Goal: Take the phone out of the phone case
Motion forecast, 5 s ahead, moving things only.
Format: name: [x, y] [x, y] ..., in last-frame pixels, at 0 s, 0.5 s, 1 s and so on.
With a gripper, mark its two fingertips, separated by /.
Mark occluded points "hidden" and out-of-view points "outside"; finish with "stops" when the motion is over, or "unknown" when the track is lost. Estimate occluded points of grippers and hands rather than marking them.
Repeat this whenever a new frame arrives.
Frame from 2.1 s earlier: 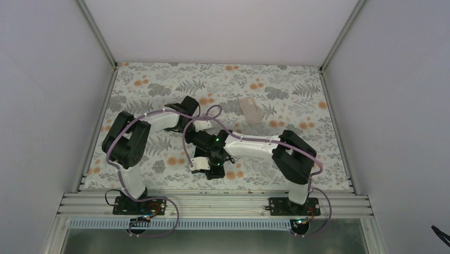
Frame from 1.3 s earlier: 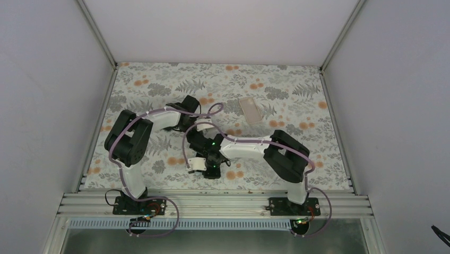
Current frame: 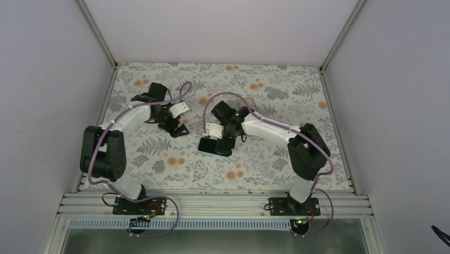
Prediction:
black smartphone with magenta edge: [214, 147] [214, 149] [215, 149] [215, 148] [215, 147] [215, 147] [215, 146] [216, 146] [217, 145] [219, 143] [223, 139]
light blue phone case: [214, 147] [214, 149] [215, 149] [215, 148] [215, 147] [215, 147] [215, 146] [216, 146] [217, 145] [219, 143] [223, 139]
robot's left gripper: [179, 118]/[188, 133] [176, 113]/[185, 128] [177, 114]/[186, 129] [181, 114]/[190, 128] [199, 121]/[199, 122] [201, 133]/[201, 133] [200, 142]/[200, 142] [208, 149]/[208, 149] [218, 149]/[218, 149] [215, 148]/[216, 148] [211, 150]/[211, 150]
robot's right gripper: [219, 153]/[223, 133] [217, 158]/[220, 139] [216, 157]/[219, 138] [220, 153]/[223, 132] [225, 154]/[225, 153] [227, 164]/[227, 163] [227, 155]/[227, 154] [236, 143]/[236, 142] [236, 135]/[236, 135] [236, 129]/[236, 128] [235, 128]/[236, 128]

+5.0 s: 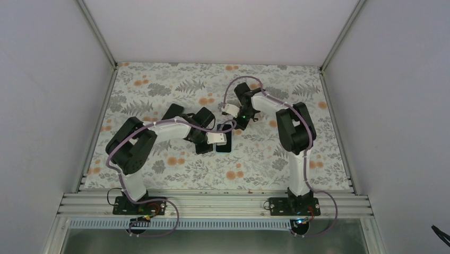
robot's left gripper: [212, 150]/[212, 150] [224, 156]/[224, 156] [218, 135]/[219, 151] [182, 107]/[191, 126] [173, 102]/[186, 117] [175, 103]/[187, 119] [177, 104]/[189, 119] [178, 107]/[189, 122] [178, 108]/[190, 123] [179, 109]/[190, 123] [188, 112]/[197, 123]
robot's right gripper: [235, 128]/[236, 128] [221, 131]/[221, 130] [227, 133]/[232, 122] [227, 152]/[230, 134] [219, 152]/[223, 133] [223, 150]/[226, 130] [228, 145]/[228, 125] [224, 144]/[223, 125] [227, 148]/[226, 130] [227, 148]/[227, 133] [226, 144]/[227, 130]

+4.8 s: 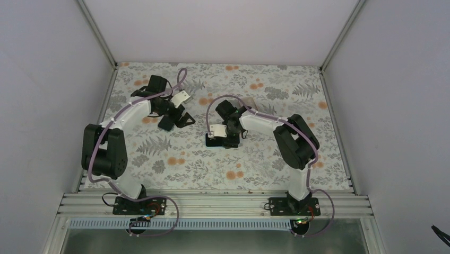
black smartphone with magenta edge: [221, 140] [217, 128] [213, 125] stops
light blue phone case: [221, 140] [217, 128] [213, 125] stops
robot's left gripper: [184, 110]/[194, 122] [194, 118]/[201, 125] [200, 119]/[204, 123] stops
robot's right gripper: [227, 147]/[227, 132] [222, 137]/[224, 122] [216, 131]/[218, 115] [215, 133]/[219, 116] [225, 127]/[230, 107] [231, 133]/[235, 115] stops

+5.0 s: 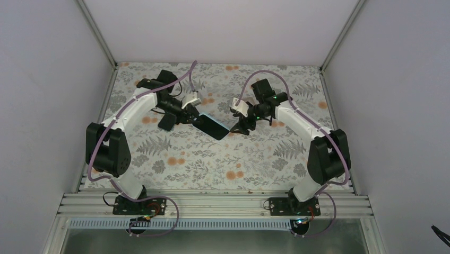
black smartphone with magenta edge: [211, 126] [211, 126] [209, 126] [208, 124] [208, 126] [206, 125] [203, 123] [214, 108] [232, 82] [232, 74] [229, 73]
light blue phone case: [212, 126] [211, 125] [210, 125] [209, 124] [209, 126] [206, 124] [203, 123] [214, 108] [232, 82] [233, 74] [230, 73]
robot's left gripper: [203, 120]/[203, 122] [203, 120]/[203, 122] [203, 121]/[203, 122] [202, 120]/[202, 122] [202, 120]/[202, 122] [197, 123]/[197, 124] [197, 119]/[198, 122] [189, 81]/[198, 99] [218, 91]/[227, 110] [224, 84]/[236, 101] [224, 78]/[236, 94]
robot's right gripper: [231, 131]/[235, 115] [231, 131]/[234, 116] [228, 130]/[234, 115] [227, 124]/[234, 109] [222, 128]/[228, 113] [211, 134]/[212, 121] [210, 132]/[210, 130] [220, 115]/[220, 114] [240, 81]/[241, 81] [237, 81]/[238, 81] [234, 81]/[235, 81]

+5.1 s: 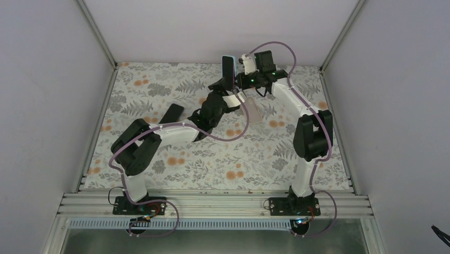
black smartphone with magenta edge: [229, 73] [227, 73] [225, 67] [222, 68] [220, 67] [217, 65] [211, 64] [203, 79] [200, 109] [197, 119] [197, 121]
light blue phone case: [229, 73] [228, 73] [226, 67] [224, 68] [222, 67] [223, 67] [226, 70] [241, 94] [262, 118] [272, 129] [271, 131]
robot's left gripper: [224, 78]/[236, 95] [222, 76]/[234, 92] [218, 74]/[229, 86] [215, 74]/[225, 85] [217, 77]/[221, 81] [214, 78]/[215, 78] [207, 74]/[208, 75] [198, 90]/[199, 91] [196, 120]/[196, 121] [194, 122]/[195, 128] [198, 121]/[201, 132]
robot's right gripper: [234, 81]/[235, 81] [232, 82]/[233, 81] [230, 77]/[231, 77] [226, 79]/[227, 79] [222, 79]/[223, 79] [220, 78]/[221, 78] [233, 78]/[234, 78] [247, 101]/[248, 101] [270, 131]/[271, 131] [278, 137]/[282, 137] [279, 136]/[287, 134]

